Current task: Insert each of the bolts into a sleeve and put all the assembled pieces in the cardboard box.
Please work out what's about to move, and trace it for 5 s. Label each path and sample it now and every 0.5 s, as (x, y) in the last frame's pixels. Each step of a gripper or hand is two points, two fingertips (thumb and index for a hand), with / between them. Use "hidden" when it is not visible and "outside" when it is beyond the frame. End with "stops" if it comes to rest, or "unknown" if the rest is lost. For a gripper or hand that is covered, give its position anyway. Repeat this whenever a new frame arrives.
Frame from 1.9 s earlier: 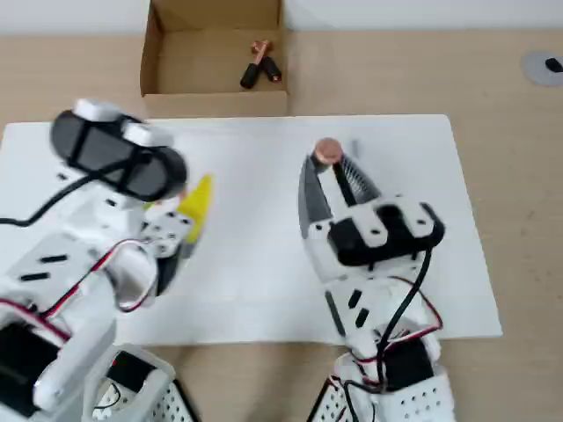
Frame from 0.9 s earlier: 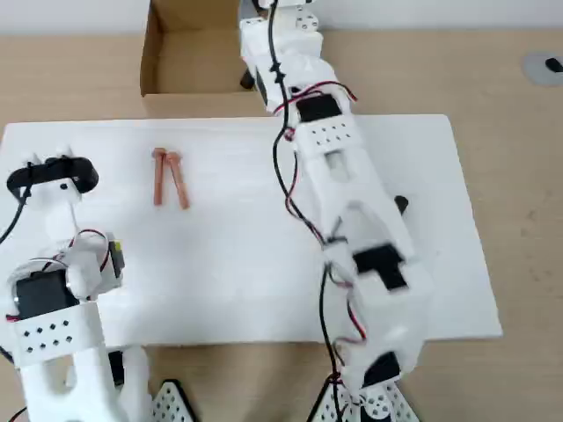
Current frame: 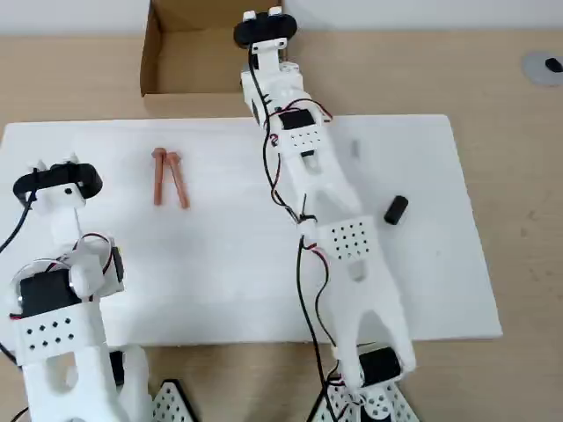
copper bolt: (158, 176) (158, 176) (158, 176) (158, 176) (158, 176) (158, 176) (157, 175) (157, 175) (152, 178) (155, 137) (178, 151)
copper bolt: (178, 179) (178, 179) (178, 179) (178, 179) (178, 179) (178, 179) (181, 178) (194, 177) (196, 178) stops
left gripper: (93, 250)/(117, 247) (99, 247)/(122, 244) (116, 216)/(143, 205) (131, 192)/(161, 175) (145, 175)/(173, 162) (151, 170)/(178, 158) (146, 168)/(170, 159) (147, 167)/(169, 160) (147, 168)/(161, 167) (150, 123)/(165, 123) (175, 135)/(193, 136)
right gripper: (254, 68)/(273, 65) (251, 63)/(281, 58) (319, 62)/(348, 59) (388, 74)/(417, 72) (391, 169)/(421, 164) (403, 204)/(434, 199) (408, 208)/(439, 203) (408, 208)/(439, 203) (408, 208)/(439, 203) (402, 215)/(432, 215) (396, 208)/(426, 212)

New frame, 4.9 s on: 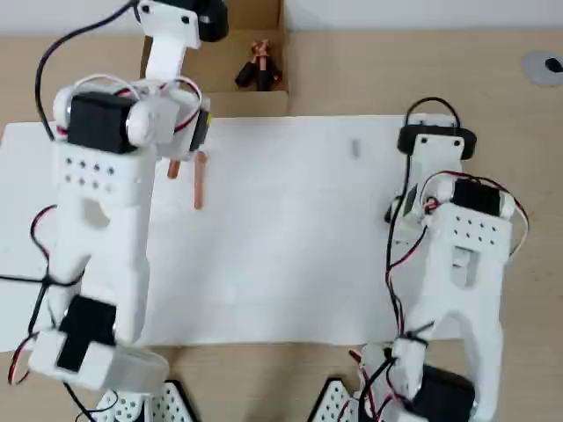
copper bolt: (179, 148) (173, 163) (173, 163) (173, 163) (173, 163) (173, 163) (171, 158) (167, 150) (158, 145) (134, 150) (136, 150)
black sleeve: (396, 210) (396, 210) hidden (404, 214) (405, 214) (403, 218) hidden hidden hidden (367, 165) (336, 194)
left gripper: (176, 132)/(194, 134) (170, 146)/(189, 148) (170, 146)/(189, 148) (170, 146)/(189, 148) (170, 146)/(189, 148) (170, 146)/(189, 148) (166, 142)/(186, 143) (161, 135)/(182, 136) (150, 130)/(173, 132) (122, 137)/(145, 140) (120, 139)/(146, 140)
right gripper: (398, 207)/(428, 211) (391, 208)/(420, 217) (389, 208)/(417, 214) (395, 211)/(417, 216) (397, 211)/(416, 217) (394, 215)/(413, 221) (400, 200)/(418, 206) (410, 173)/(429, 177) (407, 152)/(427, 154) (356, 163)/(379, 158) (323, 195)/(346, 183)

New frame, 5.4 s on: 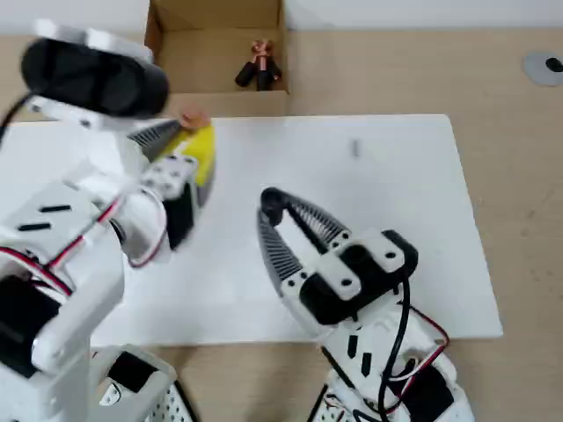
copper bolt: (197, 134) (205, 164) (222, 186) (221, 178) (222, 175) (228, 178) (233, 181) (236, 186) (240, 191) (249, 202) (278, 182)
black sleeve: (273, 206) (257, 213) (252, 212) (252, 212) (252, 212) (252, 212) (252, 213) (252, 214) (252, 215) (254, 216) (279, 191)
left gripper: (182, 123)/(208, 127) (186, 149)/(210, 156) (201, 172)/(228, 180) (199, 164)/(226, 171) (200, 161)/(227, 167) (204, 165)/(231, 169) (210, 169)/(236, 173) (214, 173)/(240, 178) (219, 177)/(244, 183) (226, 198)/(250, 206) (194, 214)/(220, 222)
right gripper: (261, 210)/(282, 193) (246, 217)/(267, 201) (241, 217)/(263, 200) (241, 217)/(263, 200) (241, 217)/(263, 200) (241, 218)/(263, 201) (241, 218)/(263, 201) (242, 219)/(263, 202) (242, 220)/(263, 202) (244, 219)/(264, 201) (267, 191)/(291, 178)

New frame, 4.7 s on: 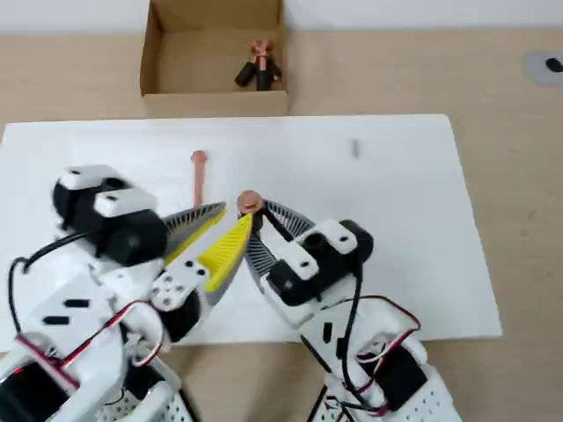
copper bolt: (252, 208) (296, 164) hidden hidden hidden hidden (262, 63) stops
black sleeve: (253, 217) (296, 173) hidden hidden hidden hidden hidden (265, 80) stops
left gripper: (224, 206)/(250, 215) (174, 219)/(201, 226) (146, 237)/(173, 242) (118, 255)/(145, 258) (90, 273)/(118, 273) (84, 270)/(115, 270) (90, 220)/(117, 215) (124, 190)/(150, 183) (181, 163)/(208, 156) (193, 162)/(221, 152) (186, 164)/(210, 156)
right gripper: (244, 219)/(265, 201) (282, 172)/(309, 162) (273, 137)/(297, 129) (264, 103)/(285, 97) (254, 68)/(273, 64) (247, 68)/(278, 62) (267, 58)/(298, 51) (406, 79)/(439, 77) (411, 165)/(440, 167) (420, 200)/(450, 204) (420, 203)/(449, 207)

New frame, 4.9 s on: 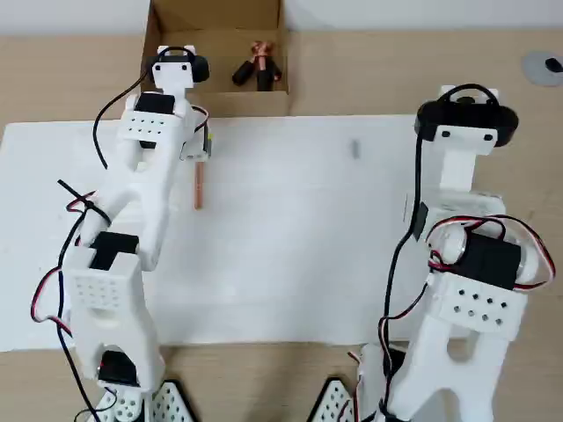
copper bolt: (199, 179) (197, 180) (195, 180) (196, 168) (182, 156) (140, 171) (133, 242) (128, 285) stops
left gripper: (186, 162)/(210, 154) (187, 172)/(209, 164) (188, 171)/(206, 166) (191, 154)/(208, 151) (173, 139)/(196, 137) (125, 161)/(150, 159) (117, 232)/(143, 231) (112, 276)/(138, 274) stops
right gripper: (420, 203)/(449, 207) (420, 203)/(449, 207) (420, 203)/(449, 207) (413, 216)/(442, 219) (397, 243)/(424, 247) (384, 265)/(407, 267) stops

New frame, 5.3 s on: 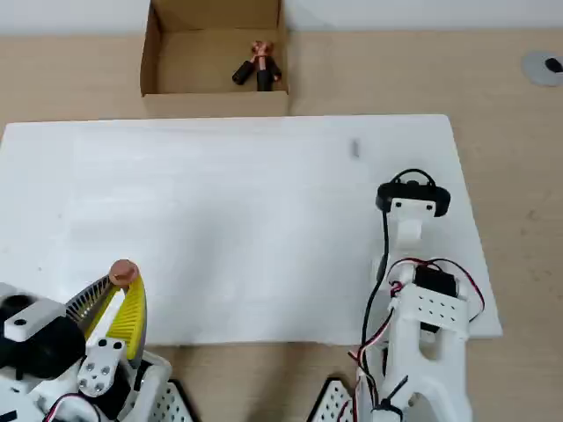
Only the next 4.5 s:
black sleeve: hidden (448, 208) (370, 197) (363, 197) (363, 197) (363, 197) (363, 197) (363, 197) hidden hidden
right gripper: (384, 265)/(407, 267) (384, 265)/(407, 267) (384, 265)/(407, 267) (384, 265)/(407, 267) (384, 265)/(407, 267) (384, 265)/(407, 267) (385, 261)/(409, 262) (392, 240)/(416, 234) (383, 212)/(402, 198) (365, 190)/(376, 167)
human hand: outside (458, 222)/(460, 201) (407, 219)/(403, 183) outside outside outside outside outside outside outside

